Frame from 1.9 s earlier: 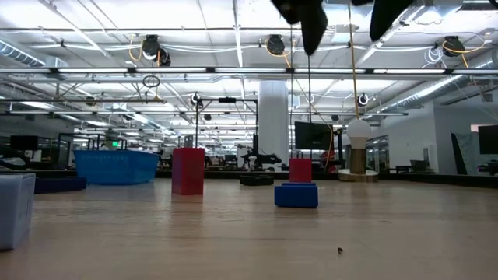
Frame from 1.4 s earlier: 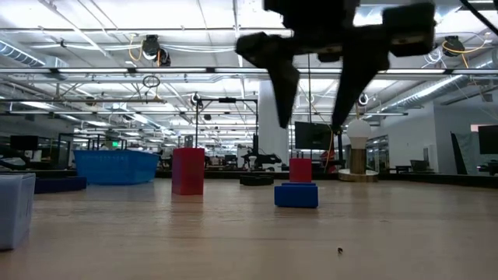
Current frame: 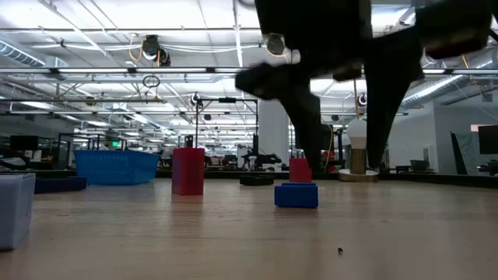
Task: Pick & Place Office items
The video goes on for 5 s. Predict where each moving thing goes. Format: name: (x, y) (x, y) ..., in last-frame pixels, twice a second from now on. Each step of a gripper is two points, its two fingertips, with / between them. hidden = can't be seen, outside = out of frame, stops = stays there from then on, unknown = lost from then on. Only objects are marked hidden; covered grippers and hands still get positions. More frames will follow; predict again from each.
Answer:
robot's right gripper: (380, 113)/(333, 122) (298, 73)/(266, 84) (307, 101)/(273, 108) (299, 102)/(268, 104) (293, 102)/(265, 103) (298, 103)/(265, 102) (280, 95)/(253, 97) (244, 84)/(257, 98) (254, 89)/(284, 103) (298, 126)/(324, 135) (306, 151)/(339, 155)

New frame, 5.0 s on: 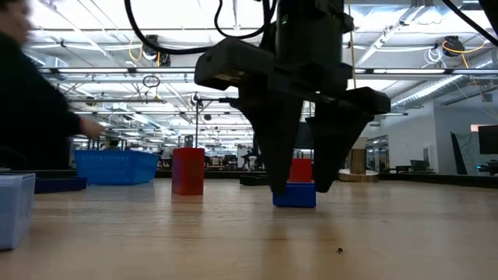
small blue plastic box: (294, 195) (273, 194) (268, 194) (268, 194) (268, 194) (268, 194) (268, 194) (268, 194) (268, 193) (264, 191) (240, 201)
robot's right gripper: (306, 151)/(339, 155) (268, 142)/(314, 152) (248, 110)/(294, 128) (261, 54)/(279, 86) (325, 66)/(300, 93) (319, 79)/(285, 96) (311, 111)/(277, 119) (309, 122)/(276, 129) (306, 144)/(275, 149) (308, 161)/(274, 166) (312, 164)/(276, 169)

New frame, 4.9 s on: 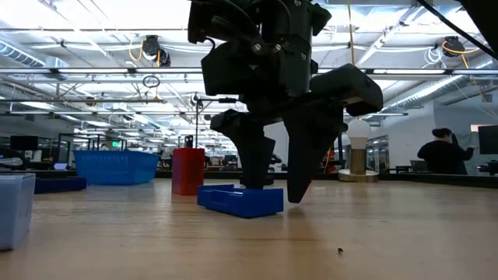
robot's left gripper: outside outside outside outside outside outside (243, 33)/(223, 15) (264, 24)/(229, 10) outside (307, 34)/(274, 17) (259, 123)/(216, 114)
robot's right gripper: (311, 164)/(275, 169) (312, 137)/(287, 144) outside/(247, 9) outside outside outside outside outside outside outside outside

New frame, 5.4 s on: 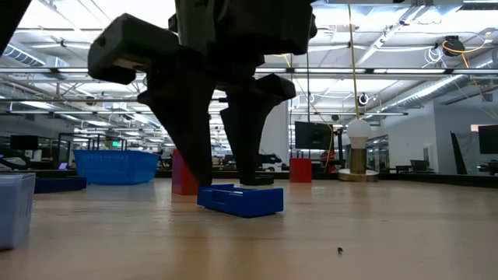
robot's left gripper: (240, 177)/(201, 181) (252, 175)/(211, 179) (270, 171)/(229, 174) (280, 161)/(248, 176) (276, 168)/(225, 178) (272, 167)/(215, 181) (262, 197)/(188, 214) (245, 211)/(174, 203) (259, 208)/(208, 214) (257, 209)/(217, 213) (257, 208)/(228, 213)

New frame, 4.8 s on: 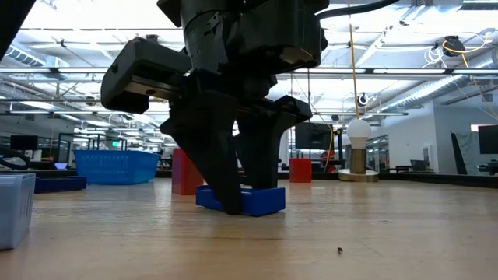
small blue plastic box: (240, 200) (247, 197) (294, 107) (285, 69) (233, 55) (202, 42) (175, 69) (137, 122) (124, 155) hidden hidden
light blue plastic basket: (116, 167) (116, 167) (116, 167) (116, 167) (116, 167) (116, 167) (116, 167) (116, 167) (116, 167) (116, 167) (127, 167)
robot's left gripper: (255, 208)/(226, 212) (268, 198)/(247, 205) (329, 94)/(330, 97) (282, 78)/(288, 80) (236, 53)/(246, 53) (196, 34)/(207, 35) (166, 71)/(178, 74) (131, 131)/(144, 131) (120, 155)/(133, 155) (112, 157)/(138, 158) (126, 161)/(157, 157)

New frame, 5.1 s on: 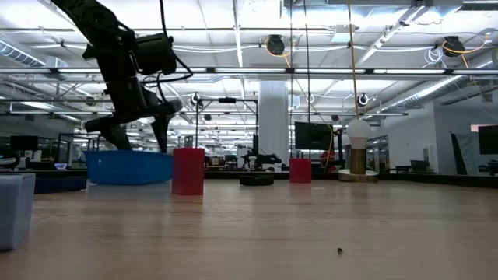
robot's left gripper: (134, 161)/(164, 155) (132, 147)/(156, 145) (176, 90)/(193, 82) (211, 64)/(222, 52) (235, 72)/(245, 66) (253, 73)/(261, 67) (253, 73)/(261, 67) (252, 74)/(261, 68) (260, 70)/(269, 64) (266, 66)/(275, 59) (255, 79)/(271, 67)
robot's right gripper: outside outside outside outside outside outside outside outside/(424, 18) (416, 19)/(406, 36) (414, 11)/(405, 30) (410, 12)/(403, 30)

